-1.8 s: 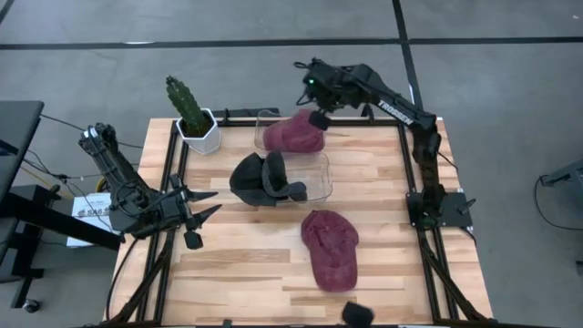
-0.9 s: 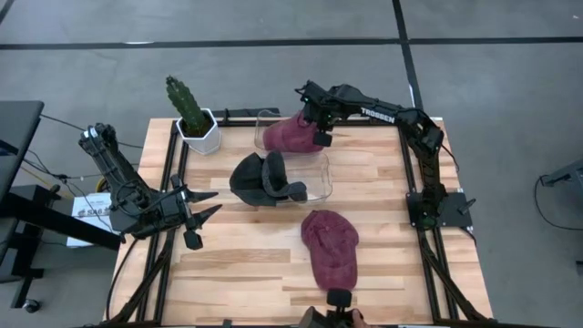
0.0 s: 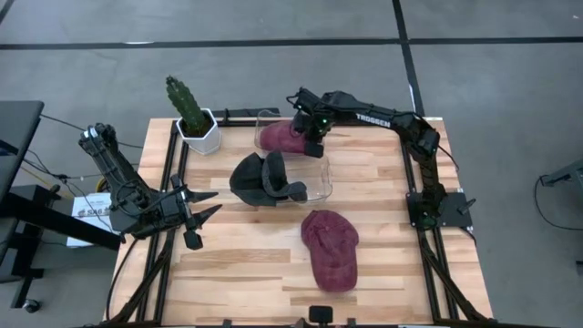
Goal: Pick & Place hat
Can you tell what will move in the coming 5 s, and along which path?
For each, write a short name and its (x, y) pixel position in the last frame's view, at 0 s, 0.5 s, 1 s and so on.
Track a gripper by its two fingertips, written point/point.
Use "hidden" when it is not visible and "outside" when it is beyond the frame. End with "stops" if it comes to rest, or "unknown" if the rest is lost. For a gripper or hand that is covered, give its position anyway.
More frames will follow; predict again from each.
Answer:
maroon baseball cap: (289, 137) (287, 136) (286, 135) (285, 135) (284, 136) (285, 135) (295, 133) (279, 134) (269, 130) (264, 131) (259, 134)
robot's right gripper: (307, 140)/(307, 140) (299, 138)/(299, 138) (299, 139)/(300, 137) (295, 141)/(296, 135) (291, 139)/(293, 133) (297, 127)/(297, 127) (296, 119)/(296, 119) (275, 132)/(275, 132) (261, 132)/(261, 131) (254, 139)/(254, 139) (252, 145)/(252, 145)

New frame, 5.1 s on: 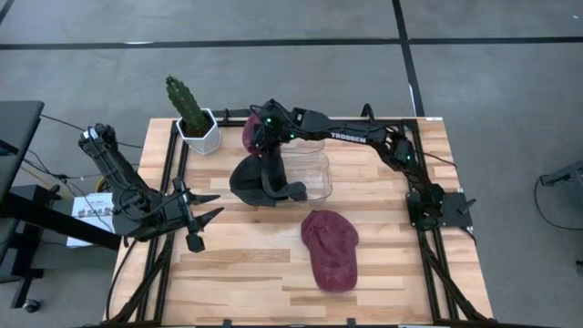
robot's left gripper: (221, 196)/(224, 207) (221, 196)/(224, 207) (221, 197)/(224, 208) (230, 207)/(233, 216) (247, 226)/(248, 237) (253, 233)/(254, 244) (262, 239)/(261, 250) (262, 242)/(260, 253) (262, 243)/(260, 254) (261, 248)/(259, 259) (261, 248)/(259, 259)
robot's right gripper: (252, 147)/(252, 146) (250, 149)/(250, 140) (265, 153)/(265, 143) (293, 152)/(293, 145) (316, 173)/(315, 165) (359, 207)/(360, 198) (354, 257)/(355, 249) (346, 273)/(347, 265) (344, 301)/(343, 292) (341, 299)/(342, 291) (346, 292)/(346, 285)

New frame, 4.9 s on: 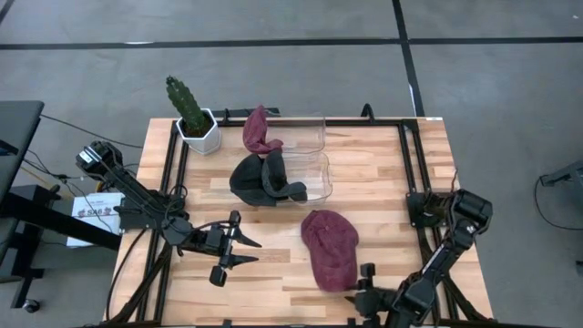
robot's right gripper: (345, 296)/(345, 288) (347, 291)/(346, 283) (345, 284)/(345, 276) (343, 283)/(343, 275) (332, 257)/(334, 250) (344, 218)/(349, 212) (369, 216)/(373, 211) (362, 223)/(365, 217) (346, 229)/(348, 223) (339, 232)/(343, 224) (342, 233)/(349, 222)

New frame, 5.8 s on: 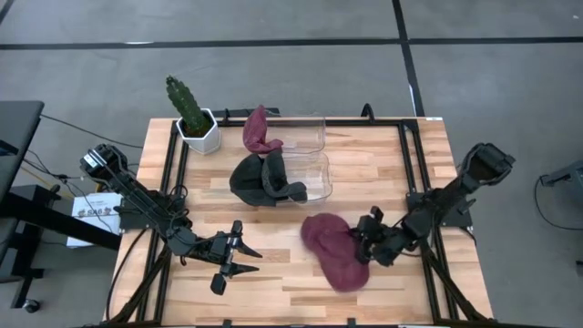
maroon baseball cap: (335, 251) (336, 251) (338, 244) (331, 248) (322, 265) (310, 254) (308, 257) (306, 248) (304, 248) (298, 247) (292, 247)
robot's left gripper: (262, 258)/(259, 269) (262, 258)/(259, 269) (262, 258)/(259, 269) (275, 252)/(272, 262) (281, 252)/(279, 262) (297, 261)/(294, 271) (300, 256)/(297, 266) (298, 264)/(294, 274) (298, 263)/(294, 273) (297, 264)/(297, 266) (291, 263)/(291, 264)
robot's right gripper: (348, 231)/(349, 231) (346, 236)/(346, 236) (350, 234)/(350, 234) (348, 242)/(348, 242) (347, 252)/(347, 252) (333, 239)/(333, 239) (322, 240)/(322, 240) (329, 232)/(329, 232) (323, 230)/(323, 229) (321, 231)/(321, 231) (324, 239)/(325, 230)

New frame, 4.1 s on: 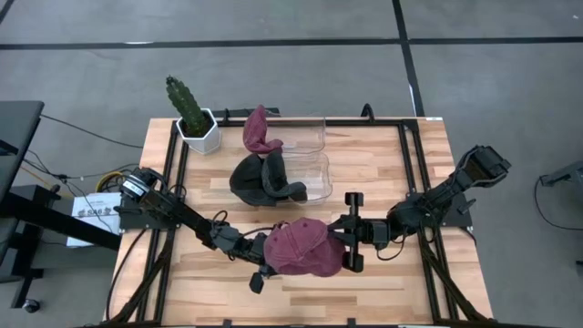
maroon baseball cap: (303, 248) (297, 247) (291, 247) (285, 246) (282, 241) (279, 241) (279, 241) (282, 252) (286, 261) (285, 255) (284, 250)
robot's left gripper: (298, 262)/(295, 272) (297, 265)/(297, 266) (286, 263)/(286, 263) (275, 266)/(275, 266) (275, 262)/(274, 263) (276, 269)/(275, 269) stops
robot's right gripper: (322, 230)/(322, 230) (321, 232)/(321, 230) (325, 238)/(327, 226) (326, 201)/(331, 192) (291, 204)/(294, 199) (280, 181)/(285, 177) (277, 146)/(282, 142) (247, 187)/(249, 183) (262, 235)/(262, 231) (304, 169)/(307, 165) (312, 174)/(315, 170)

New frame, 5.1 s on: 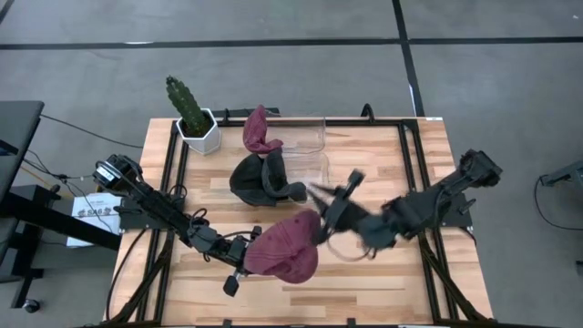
maroon baseball cap: (284, 249) (280, 247) (281, 247) (283, 250) (287, 259) (288, 258) (289, 258) (290, 255) (289, 257) (287, 266) (284, 276)
robot's left gripper: (274, 272)/(274, 273) (274, 272)/(274, 273) (274, 272)/(274, 273) (274, 272)/(274, 273) (274, 272)/(274, 273) (276, 269)/(275, 270) (276, 270)/(275, 270) (276, 269)/(275, 270) (275, 271)/(275, 272) (263, 291)/(263, 291) (260, 295)/(258, 297)
robot's right gripper: (307, 186)/(309, 182) (284, 191)/(287, 187) (289, 147)/(294, 144) (269, 179)/(272, 175) (281, 217)/(282, 214) (281, 199)/(281, 199) (275, 218)/(275, 218) (272, 190)/(274, 186) (274, 161)/(283, 149) (305, 190)/(310, 176) (323, 255)/(321, 238)

